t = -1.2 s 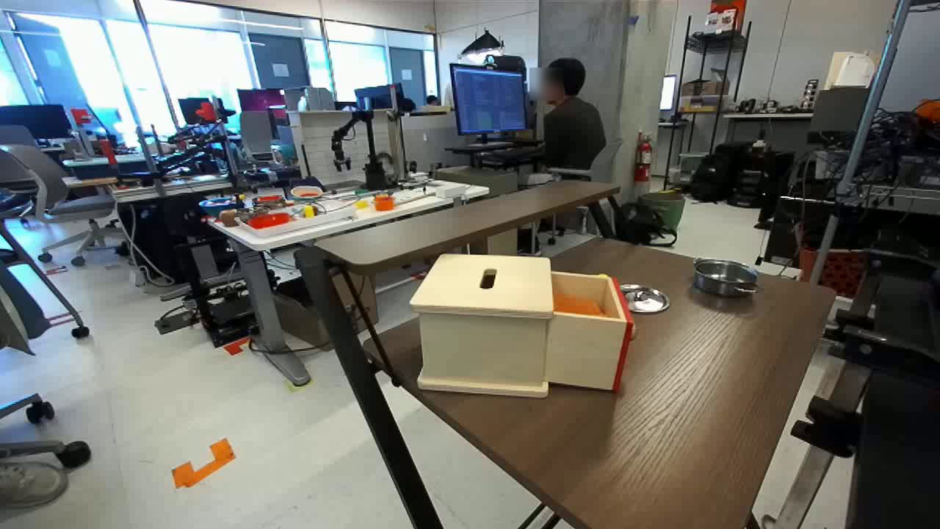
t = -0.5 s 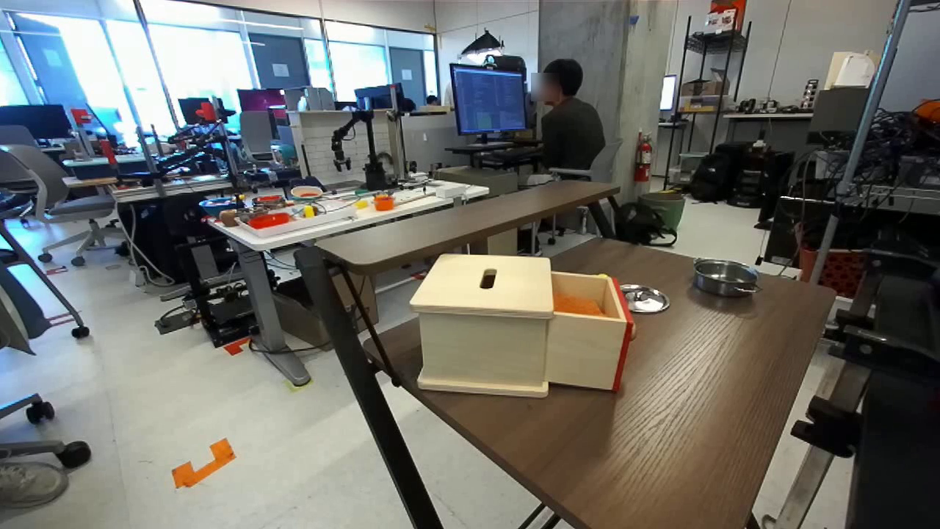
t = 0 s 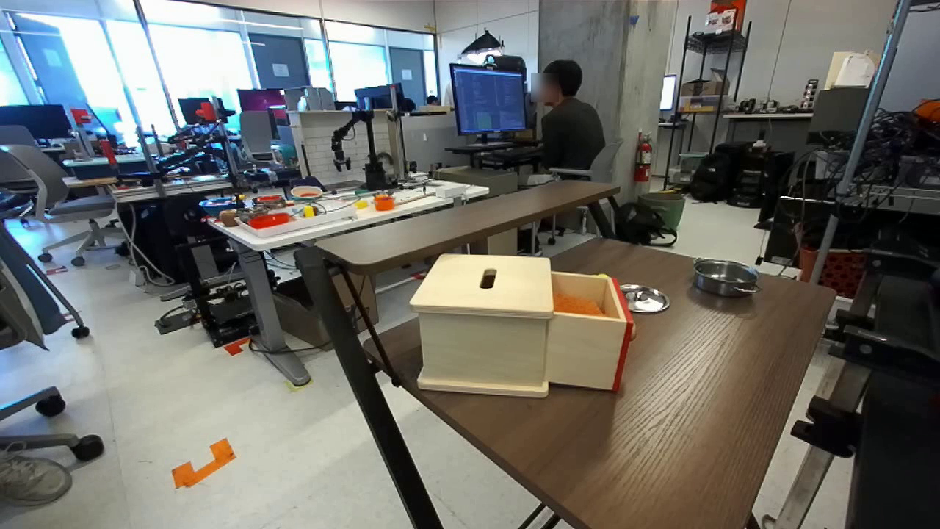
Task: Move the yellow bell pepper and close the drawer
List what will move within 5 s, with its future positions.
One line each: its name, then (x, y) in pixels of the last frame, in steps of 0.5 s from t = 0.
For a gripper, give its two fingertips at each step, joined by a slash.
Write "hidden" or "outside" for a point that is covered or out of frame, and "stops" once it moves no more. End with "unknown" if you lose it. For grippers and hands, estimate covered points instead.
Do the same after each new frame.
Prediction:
yellow bell pepper: hidden hidden hidden hidden hidden hidden hidden (608, 277) (681, 256) (739, 255) (761, 279)
gripper: outside (880, 57)/(818, 60) (773, 153)/(703, 159) (697, 206)/(634, 211) (649, 259)/(592, 262) (625, 281)/(573, 282) (604, 289)/(578, 290) (607, 275)/(580, 276) (665, 247)/(638, 251) (746, 252)/(717, 258) (761, 279)/(732, 285)

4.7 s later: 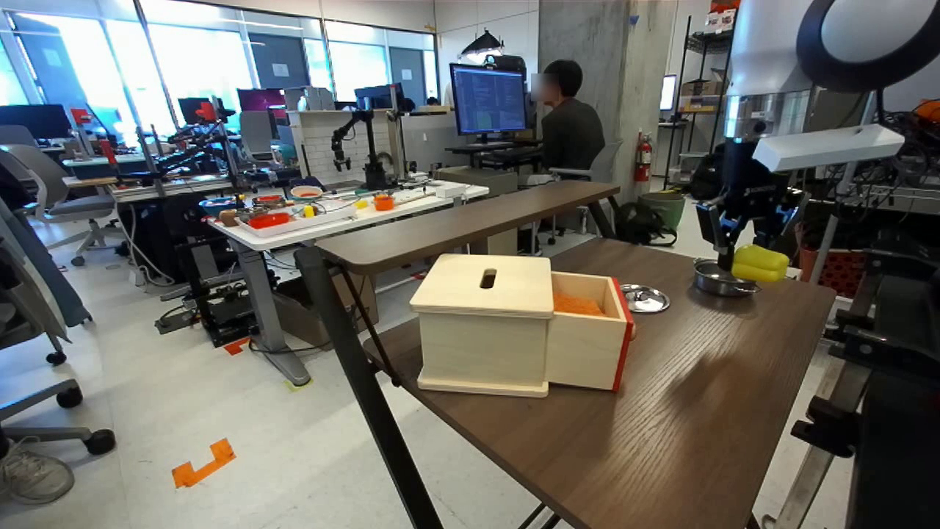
yellow bell pepper: (759, 264) (762, 292) (751, 303) stops
wooden drawer with red front: (582, 329) (582, 329) (582, 329) (582, 329) (582, 329) (582, 329) (582, 329) (582, 329) (577, 328) (562, 326) (525, 325)
gripper: (756, 263)/(727, 268) (759, 290)/(731, 296) (750, 299)/(721, 305) (754, 278)/(700, 288) (760, 242)/(723, 260) (764, 251)/(753, 280) (718, 269)/(732, 309) (656, 295)/(687, 342) (620, 315)/(649, 361) (607, 308)/(626, 351) (566, 303)/(577, 344)

